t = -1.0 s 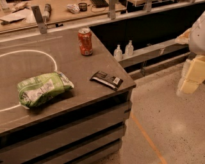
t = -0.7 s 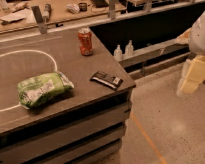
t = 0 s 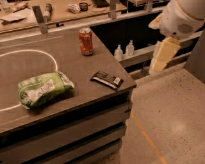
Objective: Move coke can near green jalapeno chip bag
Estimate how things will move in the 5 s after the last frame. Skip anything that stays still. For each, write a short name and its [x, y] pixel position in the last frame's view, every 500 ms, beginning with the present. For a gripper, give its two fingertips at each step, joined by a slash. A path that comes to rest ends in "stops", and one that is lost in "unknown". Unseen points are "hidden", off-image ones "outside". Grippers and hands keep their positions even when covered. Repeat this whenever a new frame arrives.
red coke can: [86, 42] [86, 42] [86, 42] [86, 42] [86, 42] [86, 42] [85, 42] [85, 42] [84, 43] [76, 43] [65, 47]
robot gripper with yellow fingers: [153, 74]/[149, 26] [135, 66]/[133, 20] [118, 57]/[116, 15] [103, 51]/[105, 12] [96, 48]/[104, 15] [89, 45]/[100, 18] [84, 44]/[92, 23] [78, 43]/[84, 29] [75, 43]/[80, 31] [67, 43]/[72, 32] [56, 47]/[61, 34]

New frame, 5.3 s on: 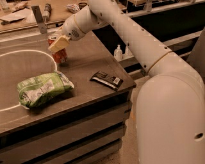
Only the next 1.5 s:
red coke can: [58, 49] [53, 55] [50, 59] [52, 59]
robot gripper with yellow fingers: [49, 50]/[54, 36] [44, 56]/[49, 42] [41, 60]/[46, 45] [48, 64]/[51, 38]

